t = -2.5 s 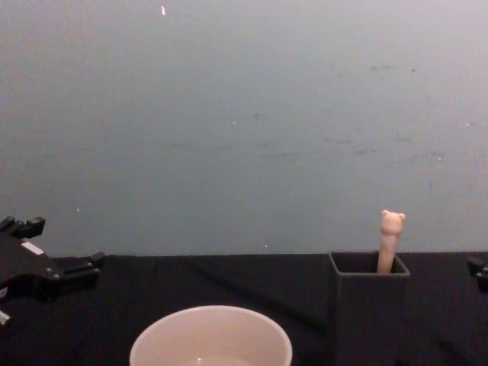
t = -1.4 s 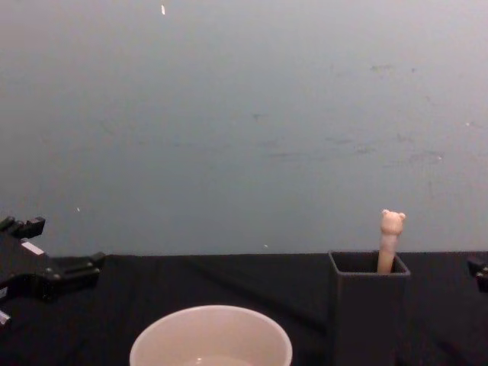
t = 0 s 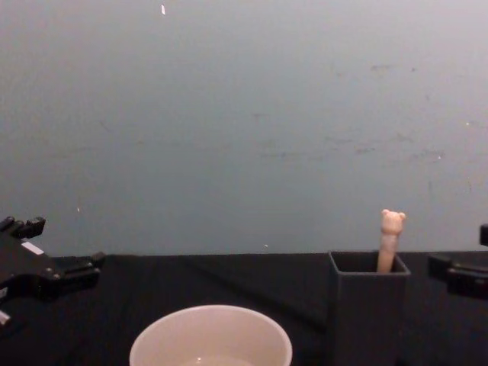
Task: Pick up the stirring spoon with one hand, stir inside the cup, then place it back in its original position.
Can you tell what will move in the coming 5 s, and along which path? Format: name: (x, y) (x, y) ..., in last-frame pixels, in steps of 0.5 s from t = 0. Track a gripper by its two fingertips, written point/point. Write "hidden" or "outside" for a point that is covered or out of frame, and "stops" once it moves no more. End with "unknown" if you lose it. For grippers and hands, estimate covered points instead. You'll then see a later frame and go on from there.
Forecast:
spoon with bear-shaped handle: (380, 290) (380, 290) (380, 290) (380, 290) (380, 290) (380, 290) (382, 290) (384, 290) (384, 289) (384, 270) (388, 235)
robot's right gripper: (433, 263)/(483, 233) (398, 259)/(449, 233) (368, 247)/(417, 225) (365, 245)/(413, 225) (364, 244)/(412, 224) (366, 243)/(410, 225) (377, 238)/(400, 228) (385, 236)/(396, 231) (384, 234)/(394, 230) (385, 212)/(395, 208) (395, 174)/(405, 173)

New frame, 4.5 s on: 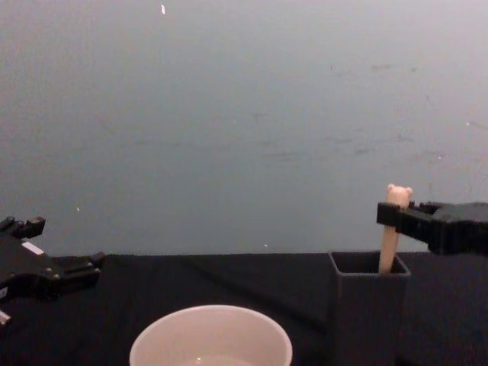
spoon with bear-shaped handle: (384, 270) (388, 235) (386, 188) (361, 155) (313, 175) (277, 221) (255, 257) (238, 287) (221, 317) (209, 328) (205, 312)
robot's right gripper: (385, 212)/(395, 208) (395, 174)/(405, 173) (397, 122)/(407, 123) (373, 89)/(383, 91) (319, 104)/(329, 106) (278, 152)/(289, 152) (255, 192)/(266, 189) (238, 225)/(250, 220) (219, 253)/(231, 246) (186, 279)/(199, 270) (168, 262)/(181, 255)

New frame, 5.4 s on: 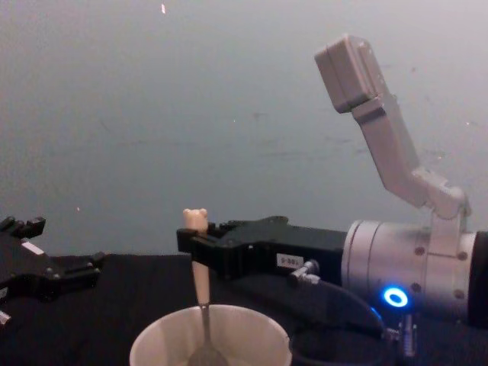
spoon with bear-shaped handle: (202, 299) (242, 297) (246, 320) (207, 321) (188, 312) (203, 293) (230, 288) (230, 309) (230, 331) (230, 321) (230, 312)
robot's right gripper: (186, 238)/(199, 233) (226, 235)/(238, 230) (236, 254)/(247, 248) (198, 253)/(210, 247) (174, 250)/(187, 244) (195, 228)/(207, 225) (232, 225)/(243, 221) (256, 239)/(266, 234) (225, 264)/(235, 258) (186, 266)/(197, 259) (191, 250)/(202, 245)

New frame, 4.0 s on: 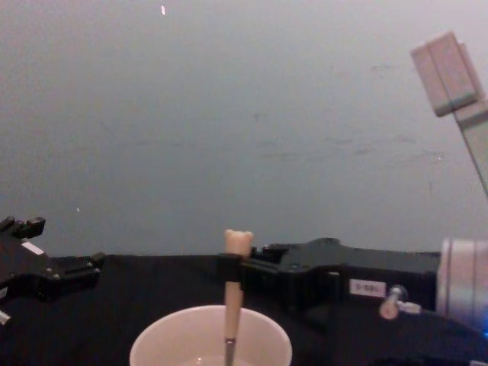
spoon with bear-shaped handle: (230, 331) (230, 321) (230, 312) (230, 302) (218, 315) (205, 328) (201, 327) (209, 304) (229, 297) (230, 304) (232, 296)
robot's right gripper: (225, 264)/(235, 258) (186, 266)/(197, 259) (191, 250)/(202, 245) (224, 245)/(235, 240) (248, 254)/(258, 248) (220, 281)/(230, 273) (179, 264)/(191, 256) (190, 241)/(202, 236) (227, 244)/(237, 238) (227, 251)/(237, 244) (227, 234)/(237, 228)

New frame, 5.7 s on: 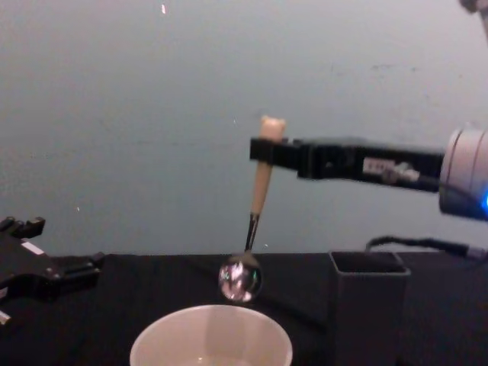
spoon with bear-shaped handle: (255, 211) (291, 178) (335, 157) (360, 169) (380, 188) (373, 236) (370, 278) (371, 285) (372, 290) stops
robot's right gripper: (258, 149)/(269, 148) (298, 110)/(308, 110) (346, 93)/(356, 94) (387, 96)/(397, 96) (389, 127)/(399, 126) (375, 184)/(384, 182) (368, 225)/(377, 222) (367, 233)/(377, 230) (369, 240)/(379, 236) stops

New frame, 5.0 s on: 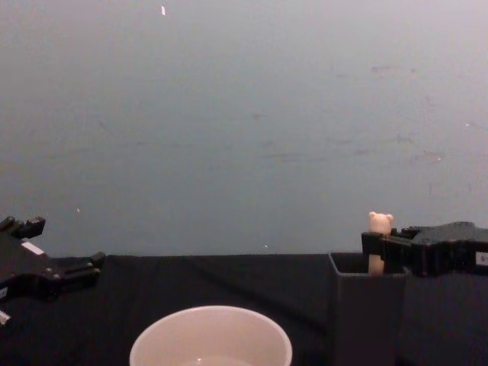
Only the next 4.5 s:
robot's right gripper: (370, 242)/(379, 238) (364, 243)/(381, 236) (352, 248)/(391, 232) (353, 243)/(398, 225) (405, 149)/(465, 143) (446, 233)/outside (450, 274)/outside stops

